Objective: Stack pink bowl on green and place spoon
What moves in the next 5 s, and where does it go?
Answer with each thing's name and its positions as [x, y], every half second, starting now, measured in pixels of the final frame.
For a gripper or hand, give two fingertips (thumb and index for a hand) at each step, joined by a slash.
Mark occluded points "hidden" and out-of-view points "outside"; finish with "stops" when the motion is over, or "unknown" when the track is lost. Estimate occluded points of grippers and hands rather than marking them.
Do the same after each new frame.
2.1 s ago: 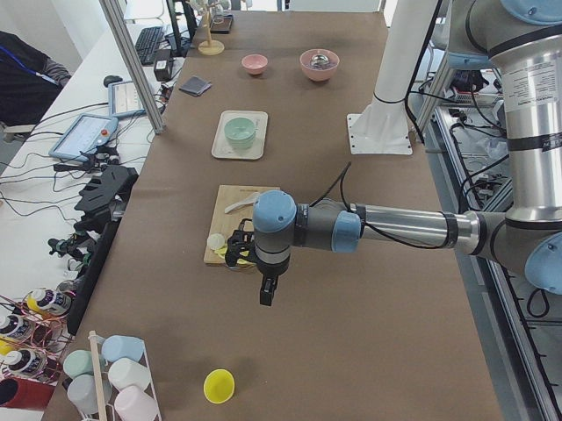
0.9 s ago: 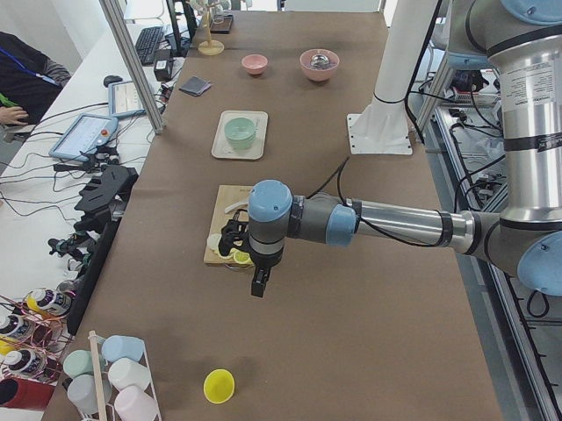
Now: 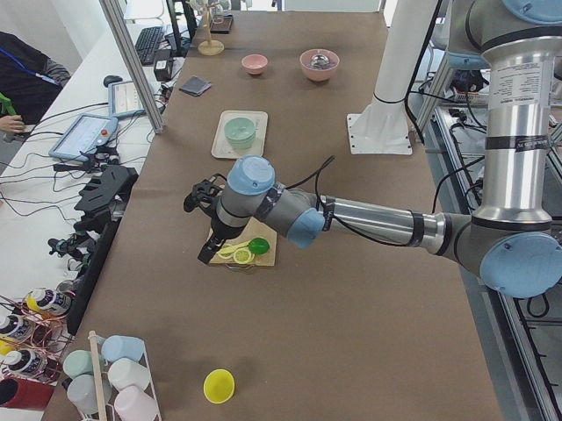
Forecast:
small pink bowl: [255, 64] [255, 64] [255, 64] [254, 64] [252, 64] [250, 65] [238, 83] [236, 102] [236, 114] [238, 120] [239, 125]
robot's right gripper: [273, 7]/[267, 0] [262, 29]/[256, 22] [257, 52]/[255, 45] [256, 58]/[256, 54] [255, 56]/[255, 56] [249, 56]/[249, 56] [239, 74]/[239, 74] [238, 89]/[239, 89] [240, 109]/[241, 109] [241, 113]/[241, 113] [243, 113]/[244, 112]

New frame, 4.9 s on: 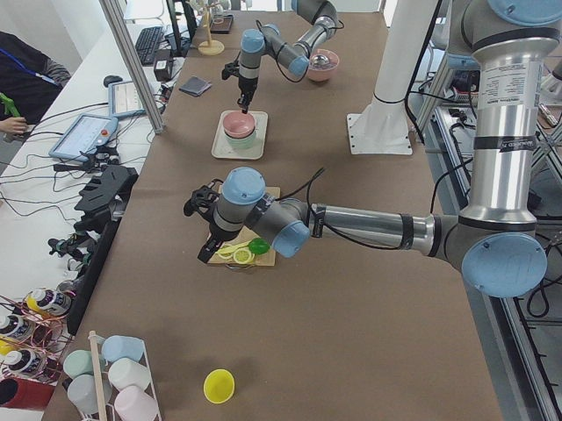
robot's left gripper: [206, 257]/[225, 234] [206, 257]/[225, 234] [206, 257]/[225, 234] [207, 258]/[225, 235] [207, 258]/[225, 235] [207, 258]/[225, 235] [207, 258]/[225, 235] [212, 253]/[226, 228] [218, 231]/[224, 207] [222, 209]/[222, 188] [227, 210]/[224, 191]
robot's right gripper: [243, 113]/[243, 112] [243, 113]/[244, 112] [244, 113]/[244, 113] [245, 115]/[246, 114] [245, 115]/[245, 114] [245, 115]/[245, 115] [241, 118]/[245, 113] [235, 111]/[242, 100] [237, 88]/[240, 77] [239, 58]/[239, 49] [249, 40]/[249, 32]

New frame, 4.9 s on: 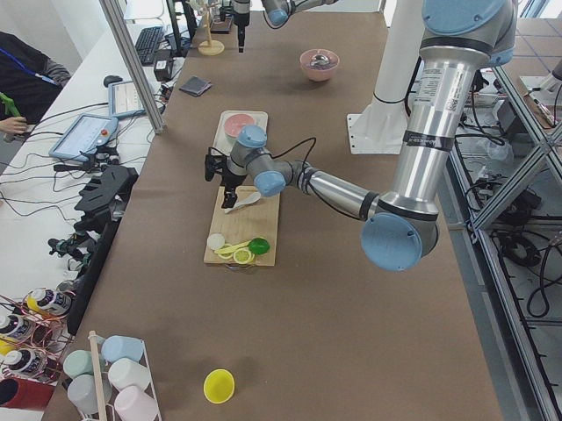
white spoon: [245, 202] [245, 202] [245, 202] [244, 199] [240, 177] [236, 153] [230, 127] stops
human hand: [22, 118]/[26, 125] [22, 118]/[26, 125] [22, 118]/[26, 125] [22, 118]/[26, 125] [21, 114]/[25, 121] [20, 110]/[23, 117] [18, 103]/[21, 111] [12, 94]/[16, 100] [8, 88]/[12, 93] outside [4, 85]/[9, 91]
robot's left gripper: [225, 208]/[223, 189] [234, 212]/[230, 195] [238, 210]/[236, 199] [237, 207]/[237, 204] [237, 197]/[236, 194] [231, 161]/[231, 158] [225, 132]/[224, 129] [226, 125]/[225, 123] [231, 126]/[230, 124] [231, 128]/[229, 124] [235, 131]/[230, 117]
robot's right gripper: [246, 44]/[245, 35] [256, 30]/[255, 21] [259, 24]/[258, 16] [259, 24]/[258, 15] [260, 24]/[260, 15] [267, 24]/[266, 15] stops

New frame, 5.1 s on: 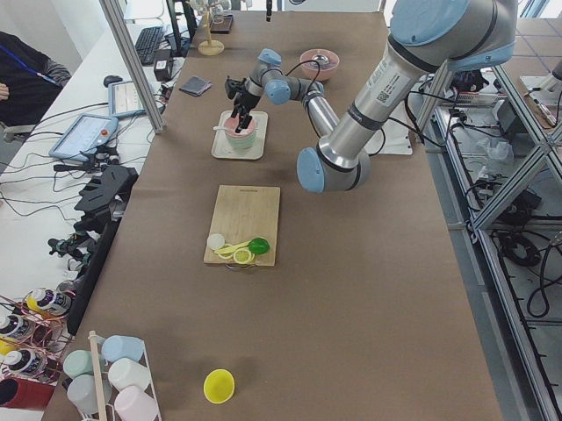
human hand: [4, 85]/[9, 91] [9, 97]/[14, 103] [13, 102]/[18, 107] [15, 100]/[21, 105] [13, 100]/[17, 106] [11, 99]/[15, 105] [10, 97]/[14, 103] stops
robot's left gripper: [237, 133]/[234, 119] [228, 146]/[235, 134] [209, 196]/[225, 181] [200, 264]/[221, 240] [216, 299]/[233, 271] [223, 306]/[238, 276] [230, 322]/[246, 292] [252, 325]/[267, 295] stops
robot's right gripper: [269, 21]/[269, 12] [273, 21]/[273, 12] [275, 17]/[275, 9] [278, 11]/[278, 3] [284, 6]/outside stops

